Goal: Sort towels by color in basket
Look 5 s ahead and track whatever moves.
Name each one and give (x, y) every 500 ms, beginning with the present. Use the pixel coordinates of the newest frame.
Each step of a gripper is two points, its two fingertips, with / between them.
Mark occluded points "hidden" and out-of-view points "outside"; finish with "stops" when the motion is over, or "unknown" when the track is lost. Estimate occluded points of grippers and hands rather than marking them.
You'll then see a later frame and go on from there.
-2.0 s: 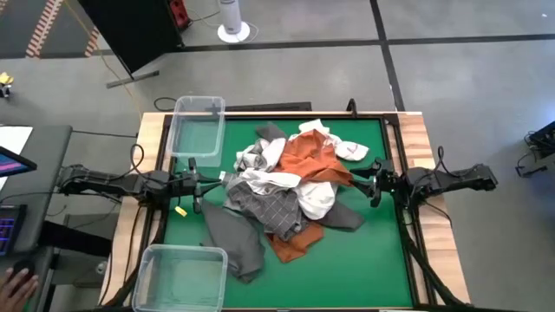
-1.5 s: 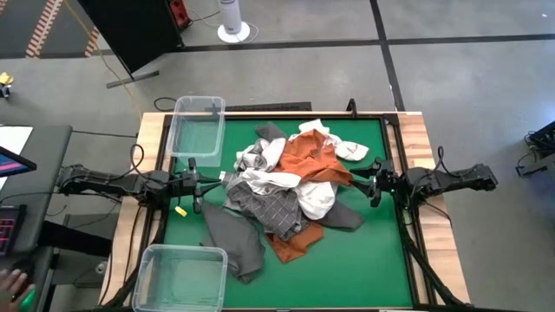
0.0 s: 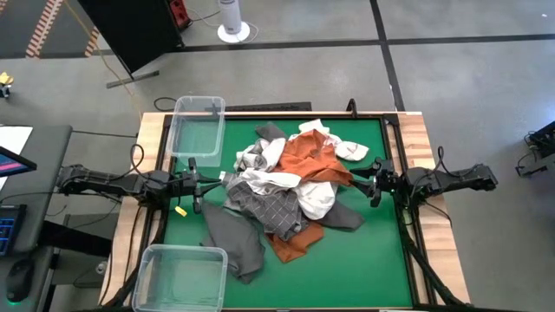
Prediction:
white towel: (269, 180) (269, 180) (269, 180) (269, 180) (269, 180) (269, 180) (269, 180) (269, 180) (268, 176) (269, 166) (269, 156)
orange towel: (312, 159) (312, 159) (312, 159) (312, 159) (312, 159) (312, 159) (312, 159) (312, 159) (309, 159) (305, 160) (303, 152)
robot's left gripper: (222, 183)/(222, 185) (222, 183)/(222, 185) (222, 181)/(222, 183) (221, 181)/(222, 183) (212, 166)/(212, 168) (211, 158)/(212, 160) (218, 153)/(223, 165) (222, 154)/(227, 168) (228, 159)/(230, 174) (232, 163)/(234, 178) (240, 157)/(243, 173)
robot's right gripper: (348, 180)/(350, 171) (348, 179)/(350, 168) (349, 172)/(351, 165) (349, 170)/(352, 163) (336, 170)/(340, 159) (301, 177)/(304, 163) (287, 196)/(287, 180) (286, 185)/(287, 176) (277, 170)/(277, 169) (275, 148)/(276, 147) (283, 115)/(284, 114)

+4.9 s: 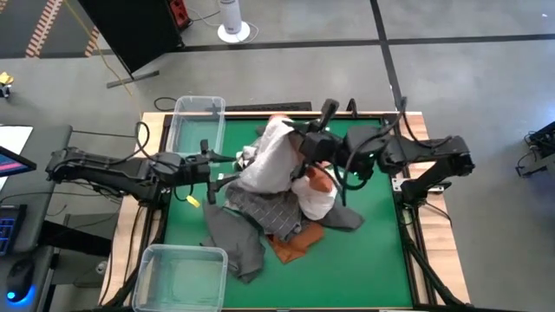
white towel: (270, 157) (268, 155) (270, 157) (270, 158) (261, 171) (227, 166) (209, 144) (197, 119) (193, 102) (194, 104) (185, 111)
orange towel: (304, 154) (301, 151) (299, 156) (298, 157) (288, 166) (274, 167) (270, 165) stops
robot's left gripper: (238, 159)/(241, 175) (254, 149)/(258, 165) (269, 145)/(273, 159) (274, 159)/(274, 161) (241, 164)/(241, 164) (185, 126)/(185, 126) (167, 103)/(167, 103) (159, 49)/(159, 49) (144, 20)/(144, 20) (168, 55)/(168, 55) (125, 58)/(125, 58)
robot's right gripper: (282, 121)/(283, 119) (279, 109)/(279, 107) (270, 115)/(271, 114) (270, 117)/(271, 115) (285, 148)/(291, 133) (306, 173)/(314, 157) (297, 183)/(303, 169) (294, 183)/(300, 169) (293, 185)/(300, 171) (299, 191)/(305, 177) (297, 188)/(304, 174)

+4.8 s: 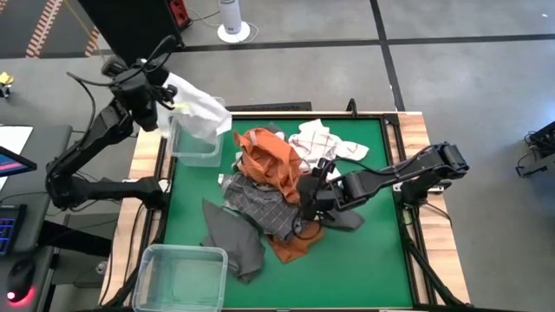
white towel: (193, 109) (173, 113) (199, 123) (205, 125) (206, 126) (203, 132) (202, 136) stops
robot's left gripper: (140, 59)/(140, 59) (124, 55)/(124, 55) (193, 85)/(193, 85) (202, 84)/(202, 84) (199, 83)/(199, 83) (189, 95)/(189, 95) (189, 101)/(189, 101) (208, 121)/(208, 121) (201, 122)/(201, 122) (202, 112)/(202, 112) (201, 117)/(202, 122)

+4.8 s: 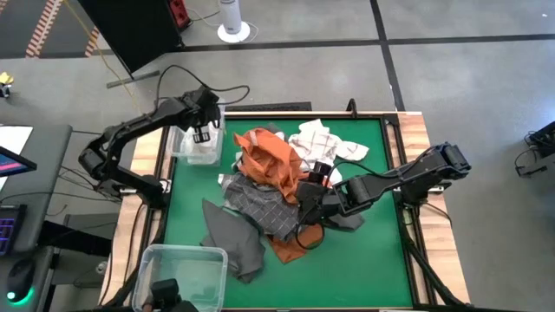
orange towel: (274, 164) (274, 164) (274, 164) (274, 164) (274, 164) (275, 164) (279, 167) (281, 169) (282, 171) (254, 168) (221, 200)
robot's left gripper: (201, 116)/(202, 117) (199, 104)/(201, 117) (211, 98)/(215, 114) (205, 120)/(208, 135) (220, 114)/(224, 129) (248, 139)/(246, 156) (259, 150)/(255, 166) (283, 151)/(279, 167) (282, 158)/(281, 159) (244, 146)/(244, 146) (202, 181)/(202, 181)
robot's right gripper: (294, 195)/(299, 180) (294, 194)/(299, 179) (299, 189)/(304, 174) (301, 194)/(306, 179) (301, 193)/(305, 178) (306, 186)/(310, 171) (318, 184)/(324, 171) (313, 169)/(319, 157) (319, 168)/(325, 155) (328, 161)/(335, 148) (328, 149)/(337, 138)

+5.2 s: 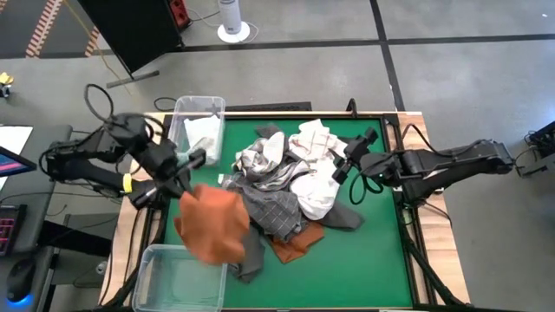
orange towel: (212, 224) (200, 235) (193, 250) (187, 275) (186, 277) (190, 276) (193, 276) stops
robot's left gripper: (195, 206)/(195, 206) (179, 236)/(179, 236) (178, 254)/(178, 254) (155, 290)/(155, 290) (149, 272)/(149, 272) (171, 259)/(171, 259) (182, 257)/(180, 259) (186, 248)/(175, 257) (199, 263)/(187, 268) (203, 269)/(193, 272) (195, 269)/(187, 271)
robot's right gripper: (328, 149)/(337, 137) (327, 148)/(336, 138) (329, 137)/(339, 128) (324, 139)/(334, 130) (310, 154)/(319, 145) (303, 159)/(312, 149) (302, 162)/(311, 152) (302, 164)/(311, 154) (302, 166)/(311, 156) (302, 170)/(310, 160) (302, 172)/(310, 161)

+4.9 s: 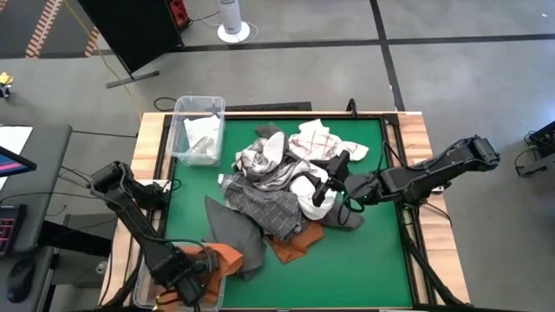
gray checked towel: (268, 207) (268, 207) (268, 207) (268, 207) (268, 207) (268, 207) (270, 209) (271, 210) (248, 214) (217, 222) (207, 236)
robot's left gripper: (196, 269)/(187, 271) (197, 274)/(188, 276) (199, 281)/(190, 284) (206, 264)/(199, 270) (232, 206)/(231, 216) (250, 196)/(248, 209) (261, 199)/(257, 213) (256, 203)/(256, 203) (210, 200)/(210, 200) (177, 192)/(177, 192) (172, 232)/(172, 232)

